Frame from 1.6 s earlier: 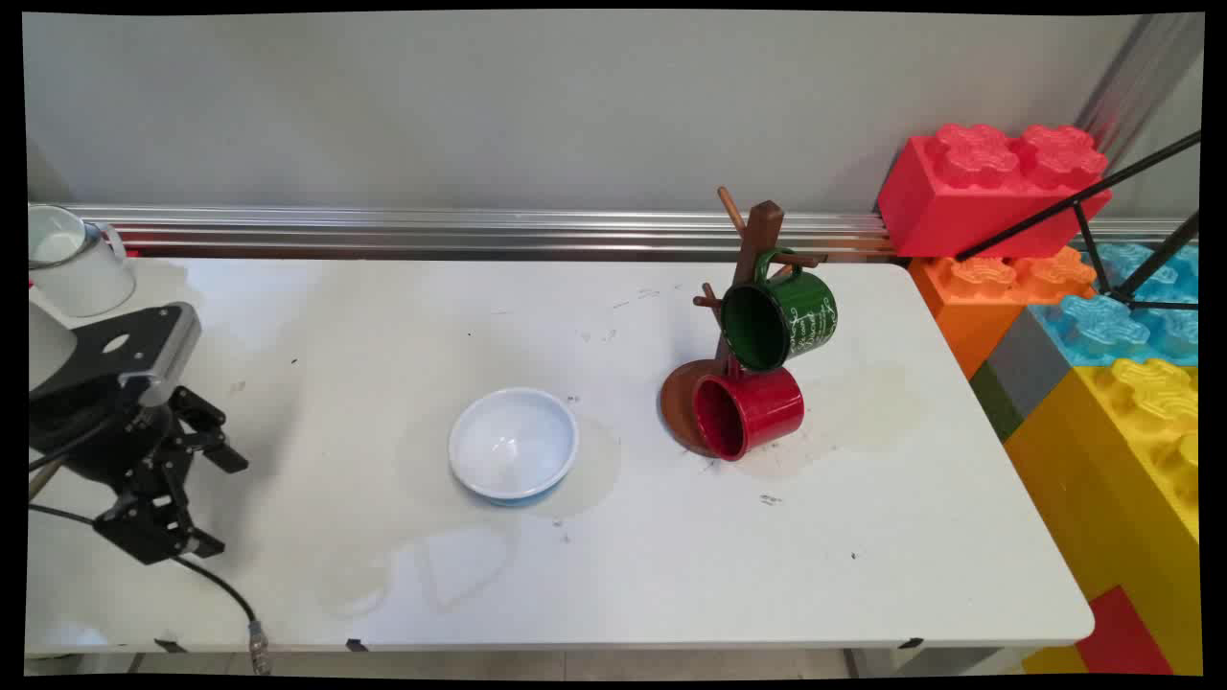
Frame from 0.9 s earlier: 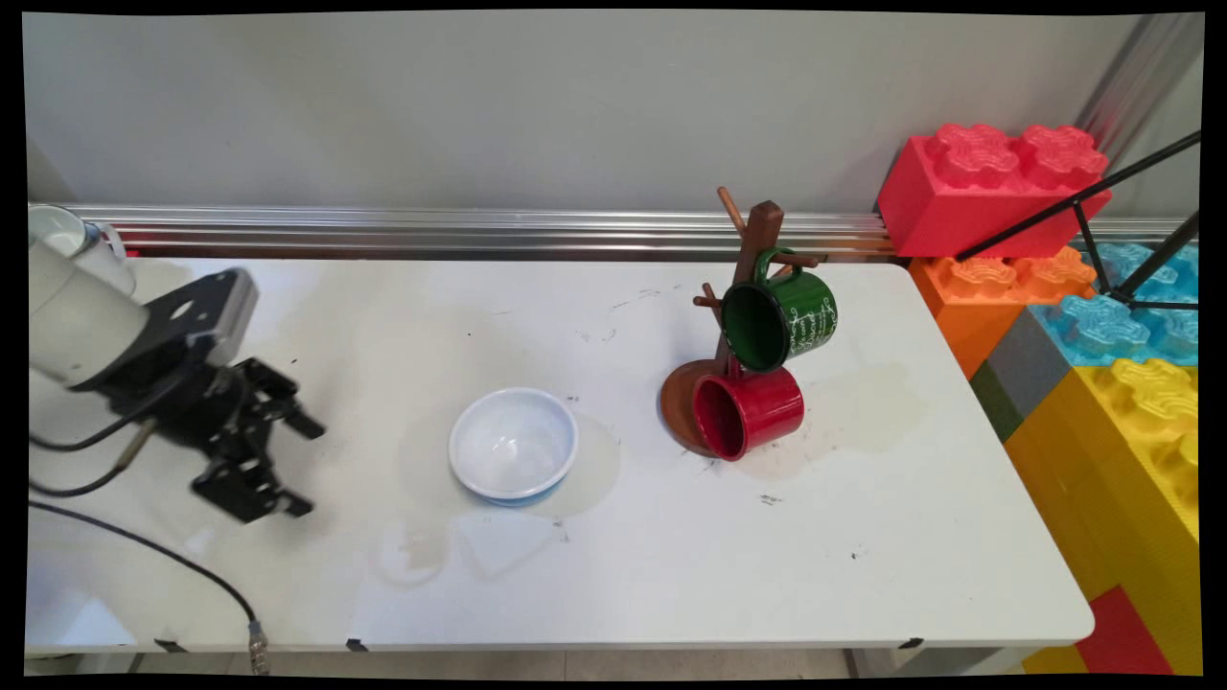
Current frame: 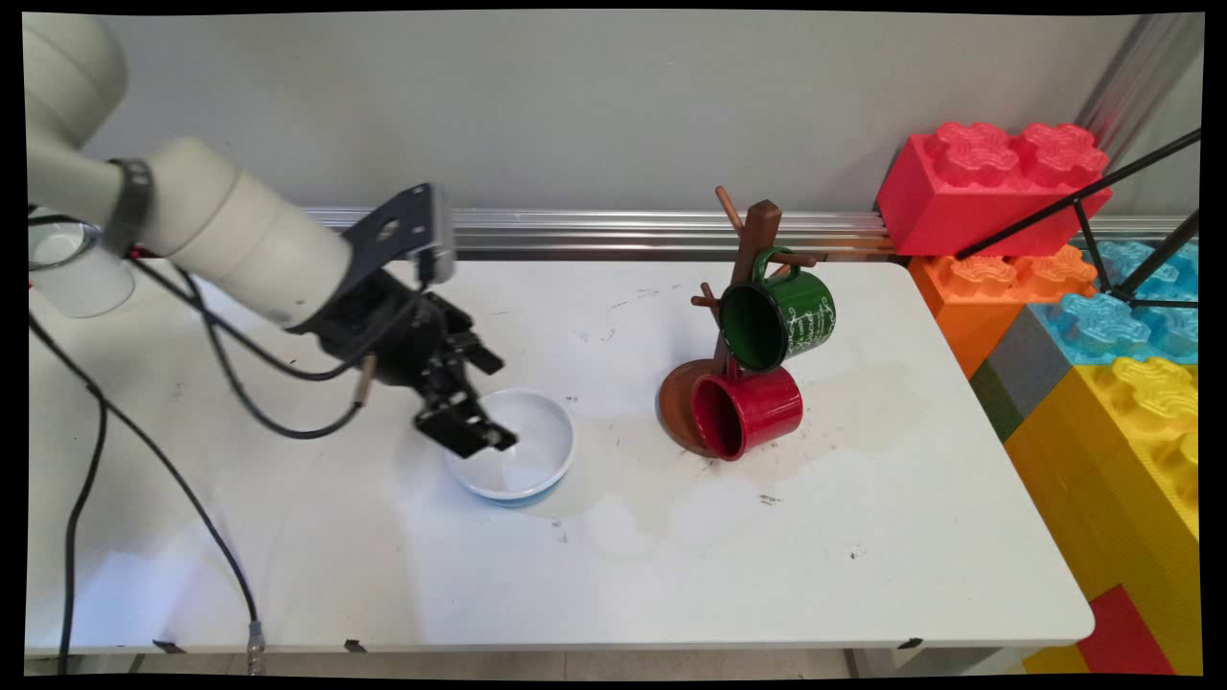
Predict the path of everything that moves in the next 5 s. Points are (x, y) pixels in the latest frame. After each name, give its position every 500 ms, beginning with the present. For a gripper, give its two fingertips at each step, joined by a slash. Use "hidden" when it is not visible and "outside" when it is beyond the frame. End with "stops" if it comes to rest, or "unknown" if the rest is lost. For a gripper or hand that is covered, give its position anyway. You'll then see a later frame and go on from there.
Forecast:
black two-finger gripper: (512, 441)/(498, 366) (604, 428)/(575, 357) (687, 411)/(644, 346) (742, 388)/(691, 331) (785, 368)/(729, 317) (816, 354)/(759, 307) (834, 344)/(775, 302) (848, 334)/(787, 298) (844, 330)/(791, 303) (824, 326)/(791, 309) (804, 322)/(791, 314)

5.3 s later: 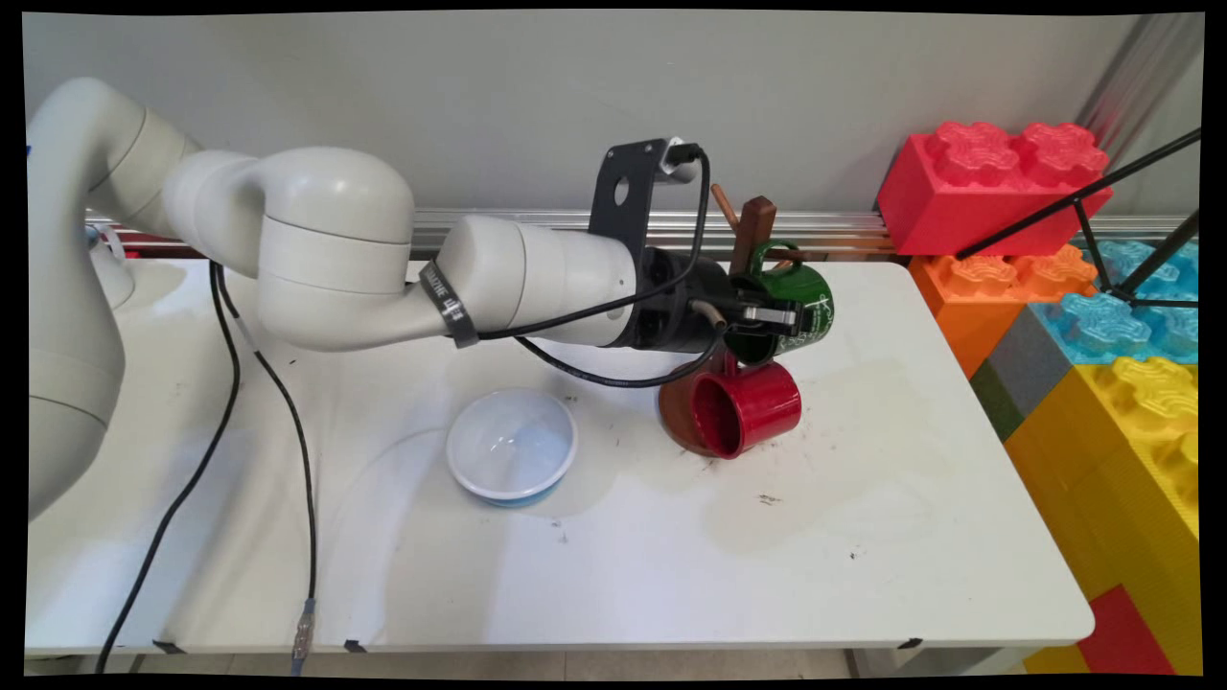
green mug with white lettering: (778, 310) (805, 310) (829, 317) (837, 342) (806, 373) (758, 401) (690, 428) (611, 397) (550, 344) (519, 308) (535, 297)
black two-finger gripper: (807, 320)/(794, 312) (838, 318)/(824, 310) (867, 322)/(851, 314) (877, 348)/(860, 340) (843, 390)/(827, 379) (789, 428)/(776, 416) (714, 463)/(705, 450) (623, 434)/(621, 420) (547, 374)/(550, 364) (503, 336)/(511, 329) (512, 322)/(521, 318)

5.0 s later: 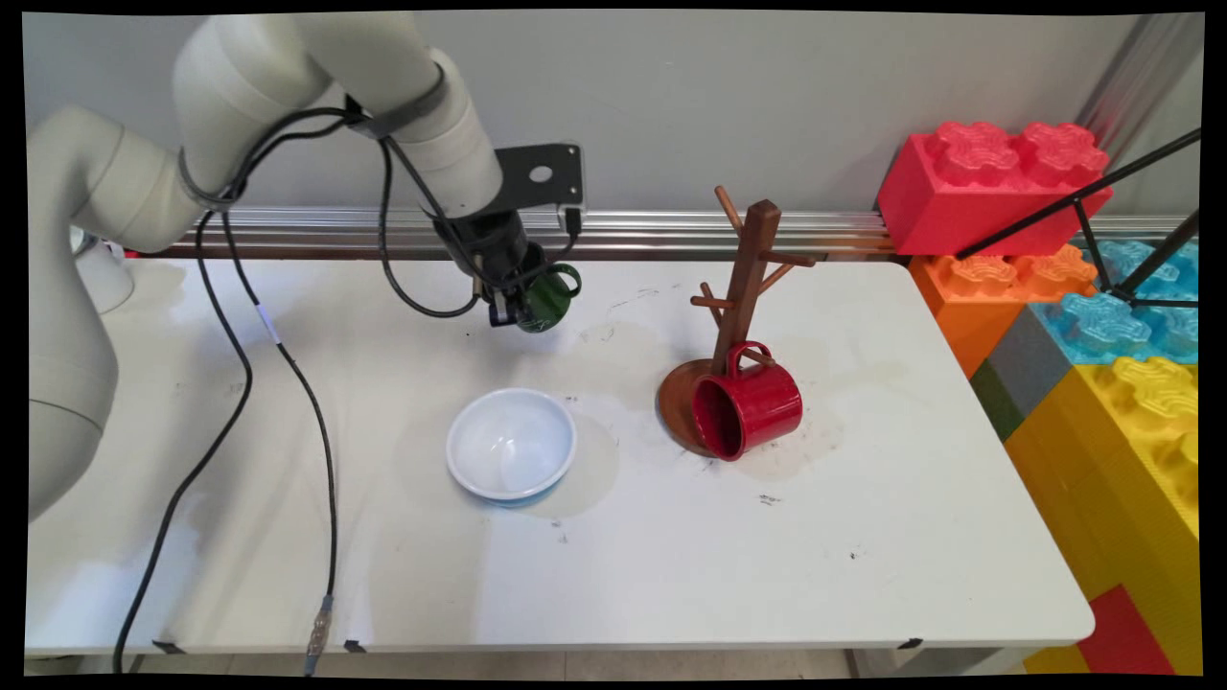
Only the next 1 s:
green mug with white lettering: (535, 297) (540, 318) (546, 339)
black two-finger gripper: (512, 322)/(521, 318) (516, 341)/(525, 337) (520, 360)/(529, 357)

